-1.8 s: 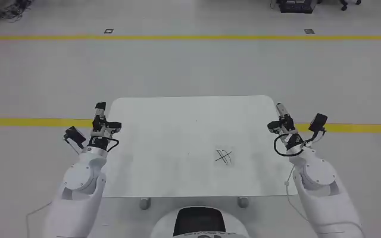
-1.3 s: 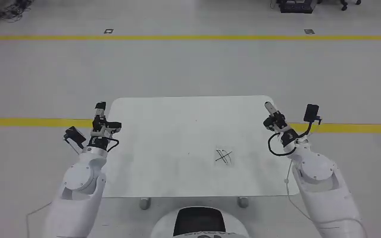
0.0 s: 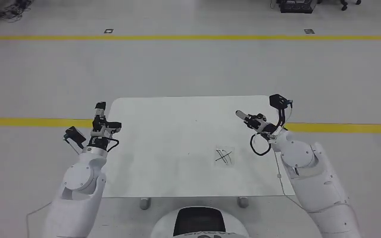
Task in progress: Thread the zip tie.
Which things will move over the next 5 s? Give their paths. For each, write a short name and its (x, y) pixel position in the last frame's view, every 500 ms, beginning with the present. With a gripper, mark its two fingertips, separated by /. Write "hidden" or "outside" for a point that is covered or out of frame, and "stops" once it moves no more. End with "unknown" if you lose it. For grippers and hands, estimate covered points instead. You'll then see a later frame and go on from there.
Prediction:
robot's right gripper: (236, 112)/(256, 119) (223, 122)/(251, 121) (220, 126)/(248, 121) (213, 132)/(240, 124) (212, 138)/(239, 127) (209, 145)/(235, 133) (208, 150)/(232, 136) (210, 154)/(234, 140) (211, 156)/(235, 141) (210, 157)/(234, 143) (208, 160)/(230, 144)

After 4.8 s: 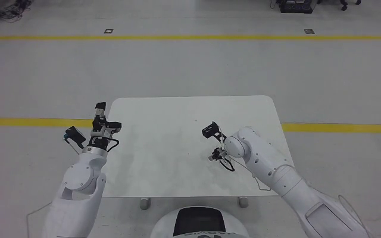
robot's right gripper: (208, 160)/(231, 144) (208, 161)/(231, 146) (207, 162)/(230, 146) (208, 161)/(231, 146) (211, 160)/(231, 147) (215, 157)/(227, 150) (216, 156)/(225, 151) (218, 157)/(224, 153) (218, 156)/(223, 153) (218, 156)/(222, 153) (218, 155)/(220, 154)

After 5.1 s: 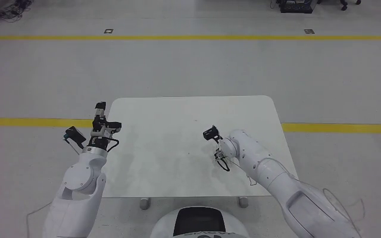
black zip tie: (222, 156) (222, 156) (222, 156) (221, 156) (222, 155) (222, 155) (220, 153) (218, 152) (216, 151) (216, 148) (216, 145)
robot's left gripper: (116, 124)/(101, 103) (116, 123)/(101, 103) (116, 124)/(101, 103) (116, 123)/(101, 103) (116, 124)/(101, 103) (116, 124)/(101, 103) (116, 124)/(101, 103) (116, 123)/(101, 103) (116, 123)/(101, 103) (116, 124)/(101, 103) (129, 129)/(129, 113)
robot's right gripper: (218, 155)/(220, 154) (217, 156)/(220, 154) (219, 156)/(219, 155) (218, 154)/(218, 154) (220, 152)/(221, 152) (223, 152)/(223, 152) (218, 152)/(218, 152) (214, 150)/(214, 150) (214, 150)/(214, 150) (214, 150)/(214, 150) (215, 142)/(215, 142)

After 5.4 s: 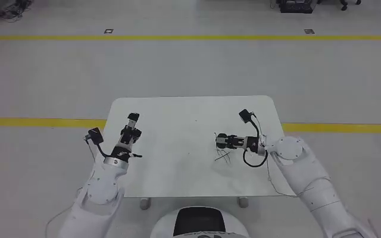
black zip tie: (216, 142) (222, 135) (223, 134) stops
robot's left gripper: (134, 129)/(136, 115) (152, 134)/(166, 125) (161, 133)/(182, 130) (166, 134)/(189, 131) (177, 135)/(206, 136) (184, 135)/(216, 144) (189, 136)/(221, 148) (196, 135)/(229, 153) stops
robot's right gripper: (215, 140)/(215, 140) (222, 132)/(222, 132) (223, 128)/(223, 128) (224, 129)/(224, 129) (224, 132)/(224, 132) (225, 131)/(225, 131) (224, 132)/(224, 132) (225, 131)/(225, 131) (226, 129)/(226, 129) stops

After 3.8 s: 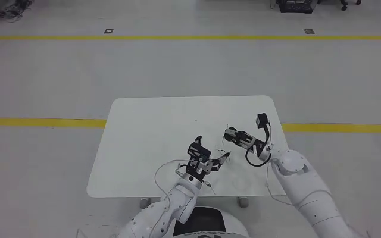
robot's left gripper: (198, 137)/(230, 155) (196, 135)/(229, 152) (197, 135)/(229, 152) (198, 135)/(230, 152) (200, 135)/(231, 152) (203, 135)/(234, 154) (203, 135)/(234, 154) (215, 138)/(226, 145) (218, 140)/(224, 143) (219, 139)/(220, 140) (219, 139)/(220, 140)

